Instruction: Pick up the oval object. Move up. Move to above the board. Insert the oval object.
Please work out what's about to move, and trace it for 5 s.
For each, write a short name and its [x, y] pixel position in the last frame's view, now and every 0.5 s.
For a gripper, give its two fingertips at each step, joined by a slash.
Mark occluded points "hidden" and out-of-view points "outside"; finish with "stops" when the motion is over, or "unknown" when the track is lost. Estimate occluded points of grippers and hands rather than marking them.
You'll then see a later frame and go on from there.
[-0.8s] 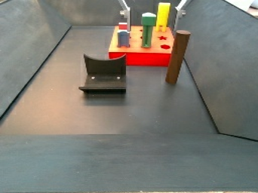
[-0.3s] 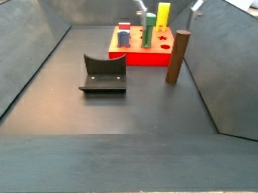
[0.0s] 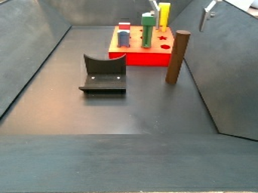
brown oval peg: [178, 57] [178, 57] [178, 57] [178, 57] [177, 56] [178, 53] [182, 39] [190, 21] [196, 9] hidden hidden
gripper: [160, 28]/[198, 30] [162, 35]/[196, 38] [164, 44]/[196, 49] [172, 47]/[186, 49] [172, 46]/[186, 49] [171, 45]/[186, 48] [175, 27]/[191, 29] [185, 0]/[203, 3] outside outside outside

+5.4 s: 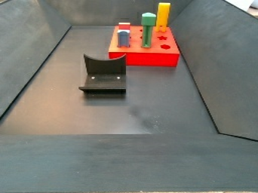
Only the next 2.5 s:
brown oval peg: hidden hidden [145, 0] [142, 2] [142, 6] [146, 8]

